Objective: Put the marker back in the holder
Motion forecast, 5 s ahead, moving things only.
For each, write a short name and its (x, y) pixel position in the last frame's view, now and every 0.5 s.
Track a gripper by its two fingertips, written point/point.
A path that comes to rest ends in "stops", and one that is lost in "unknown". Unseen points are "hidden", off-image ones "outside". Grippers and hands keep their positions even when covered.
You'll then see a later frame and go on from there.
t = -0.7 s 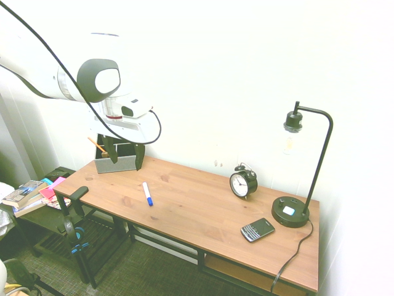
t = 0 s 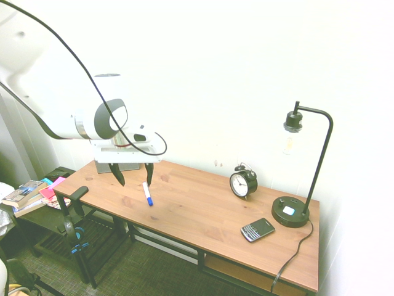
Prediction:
white marker with blue cap: (148, 194) (148, 194) (148, 194) (148, 194) (147, 194) (129, 172) (112, 150) (114, 148) (115, 146) (119, 150) (124, 157)
robot gripper: (123, 186)/(148, 187) (130, 194)/(154, 193) (137, 201)/(158, 198) (140, 199)/(154, 197) (143, 199)/(150, 198) (126, 175)/(131, 176) (108, 150)/(113, 154) (110, 147)/(112, 151) (111, 143)/(112, 148) (113, 142)/(113, 149) (113, 143)/(116, 152)

